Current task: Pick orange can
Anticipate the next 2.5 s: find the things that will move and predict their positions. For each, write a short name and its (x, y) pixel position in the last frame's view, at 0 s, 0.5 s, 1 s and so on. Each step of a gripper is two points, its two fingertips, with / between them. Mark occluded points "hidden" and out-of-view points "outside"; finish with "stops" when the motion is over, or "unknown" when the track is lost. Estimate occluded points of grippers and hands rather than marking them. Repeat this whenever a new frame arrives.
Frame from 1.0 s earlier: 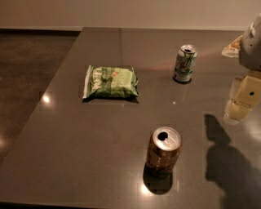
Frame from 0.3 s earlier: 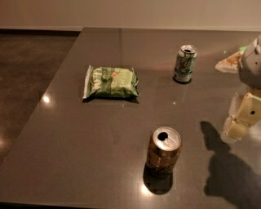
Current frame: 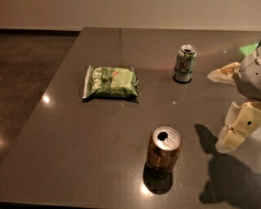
robot gripper: (209, 76)/(220, 150) (189, 88)/(202, 165) (173, 99)/(188, 179) (162, 108)/(176, 188) (155, 114)/(165, 187) (151, 124)/(157, 169)

